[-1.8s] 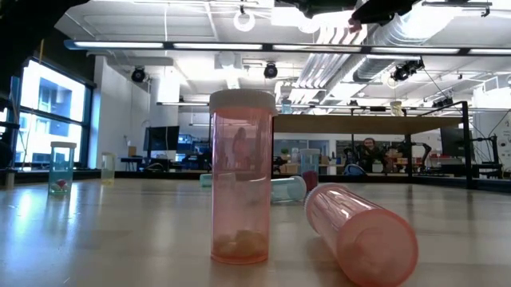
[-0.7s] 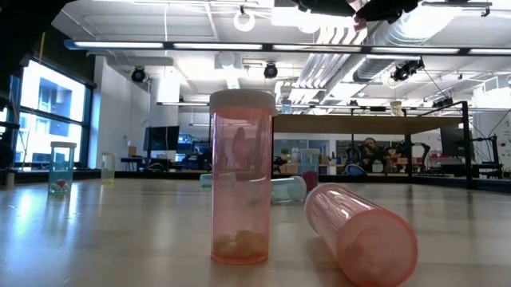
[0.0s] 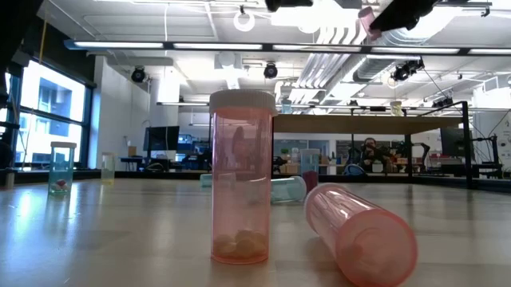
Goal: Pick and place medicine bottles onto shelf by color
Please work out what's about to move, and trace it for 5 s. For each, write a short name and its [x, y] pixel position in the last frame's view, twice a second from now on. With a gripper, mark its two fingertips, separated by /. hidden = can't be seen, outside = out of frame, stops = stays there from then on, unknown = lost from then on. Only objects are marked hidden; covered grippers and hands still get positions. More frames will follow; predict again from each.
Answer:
pink pill bottle: [370, 24] [360, 49] [345, 63] [333, 80] [322, 96] [318, 103] [319, 106] stops
robot's left gripper: [311, 2]/outside [298, 35]/[298, 26] [273, 38]/[273, 29] [253, 43]/[253, 36] [248, 51]/[249, 46] [247, 53]/[249, 47] [247, 53]/[249, 47] [247, 53]/[249, 47] [247, 53]/[249, 47] [247, 53]/[249, 47] [243, 64]/[244, 59]
robot's right gripper: [371, 29]/[370, 32] [357, 53]/[357, 56] [338, 62]/[341, 65] [328, 80]/[333, 82] [313, 93]/[318, 95] [313, 106]/[319, 107] [314, 112]/[319, 113] [315, 116]/[321, 116] [314, 117]/[324, 117] [312, 106]/[322, 107] [312, 81]/[322, 83]

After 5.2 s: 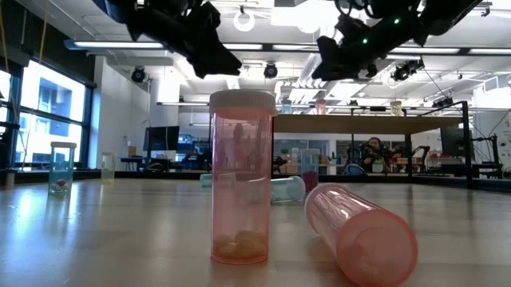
teal pill bottle: [218, 180] [218, 180] [218, 180] [218, 180] [218, 180] [218, 180] [218, 180] [218, 180] [226, 162] [256, 122] [286, 82]
robot's left gripper: [240, 72]/[241, 65] [224, 94]/[226, 89] [218, 118]/[223, 115] [214, 149]/[219, 149] [209, 172]/[214, 173] [210, 179]/[215, 180] [210, 185]/[214, 186] [212, 187]/[214, 187] [231, 168]/[231, 165] [283, 111]/[281, 107] [305, 71]/[305, 66]
robot's right gripper: [312, 76]/[321, 78] [312, 72]/[318, 75] [313, 72]/[318, 75] [315, 73]/[320, 77] [315, 74]/[320, 77] [315, 74]/[320, 77] [315, 74]/[320, 77] [315, 74]/[320, 77] [313, 70]/[315, 74] [311, 62]/[312, 69] [311, 31]/[306, 47]

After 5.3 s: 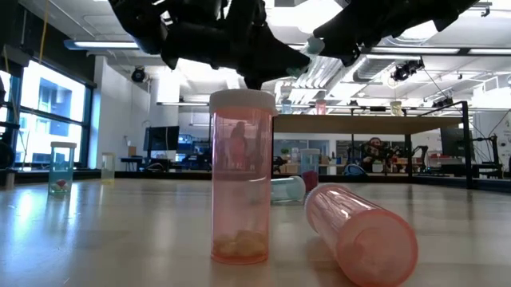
teal pill bottle: [304, 57] [306, 55] [306, 55] [308, 54] [318, 51] [349, 46] [363, 67] [362, 83] [361, 98] [360, 108] [359, 108]
robot's left gripper: [307, 67]/[308, 62] [308, 63]/[309, 58] [308, 63]/[309, 58] [305, 72]/[308, 62] [300, 87]/[303, 77] stops
robot's right gripper: [313, 35]/[307, 50] [312, 39]/[307, 50] [311, 40]/[308, 48] [312, 41]/[309, 48] [322, 37]/[323, 42] [353, 34]/[357, 35] [358, 67]/[364, 68] [359, 95]/[365, 95] [357, 105]/[363, 105] [355, 107]/[362, 107] [353, 107]/[363, 107]

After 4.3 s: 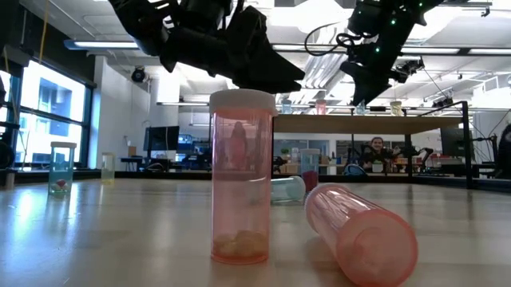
robot's left gripper: [300, 87]/[303, 77] [300, 87]/[303, 77] [299, 90]/[302, 81] [293, 99]/[295, 90] [266, 91]/[265, 81] [242, 114]/[242, 109] [216, 139]/[216, 136] [215, 142]/[215, 137] [227, 130]/[228, 124] stops
robot's right gripper: [356, 107]/[362, 107] [356, 108]/[364, 108] [354, 100]/[363, 101] [351, 77]/[358, 82] [357, 86]/[359, 93] [359, 97]/[356, 106] [355, 99]/[350, 111] [350, 98]/[344, 108] [327, 91]/[321, 100] [308, 126]/[304, 131] [303, 148]/[301, 150]

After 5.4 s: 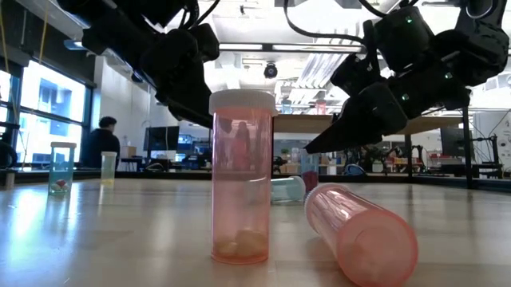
blue bottle with red pills: [310, 171] [308, 165] [305, 159] [301, 134] [295, 95] [289, 71] [291, 85] [288, 105] stops
robot's left gripper: [227, 130]/[228, 124] [227, 130]/[228, 124] [225, 132]/[226, 126] [225, 132]/[226, 126] [226, 132]/[226, 126] [225, 132]/[226, 126] [226, 131]/[227, 125] [226, 131]/[227, 125] [226, 131]/[227, 125] [224, 133]/[225, 127] [191, 120]/[192, 116]
robot's right gripper: [304, 150]/[301, 152] [305, 152]/[303, 153] [304, 151]/[303, 152] [296, 108]/[296, 112] [295, 74]/[296, 78] [287, 55]/[290, 58] [288, 84]/[291, 87] [285, 93]/[288, 96] [286, 95]/[290, 97] [285, 90]/[291, 94] [291, 61]/[294, 66]

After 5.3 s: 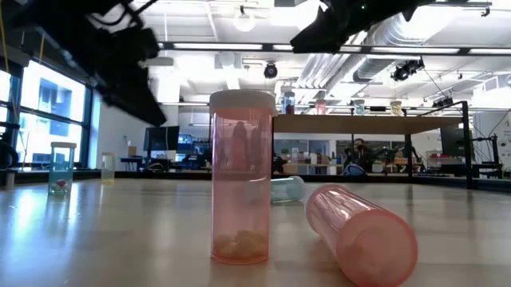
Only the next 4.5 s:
yellow pill bottle: [108, 168] [108, 168] [108, 168] [108, 168] [108, 168] [109, 169] [113, 169] [170, 133] [205, 103] [235, 84]
robot's left gripper: [161, 124]/[166, 122] [123, 149]/[137, 147] [102, 158]/[121, 157] [93, 164]/[113, 165] [94, 173]/[113, 178] [104, 173]/[117, 177] [109, 175]/[117, 177] [173, 142]/[177, 142] [232, 87]/[233, 82] [236, 106]/[237, 102]
robot's right gripper: [291, 44]/[293, 50] [291, 45]/[293, 51] [290, 45]/[293, 50] [290, 45]/[293, 50] [290, 45]/[293, 51] [291, 45]/[293, 51] [291, 46]/[294, 52] [289, 38]/[290, 43] [296, 19]/[289, 31] [274, 41]/[268, 52]

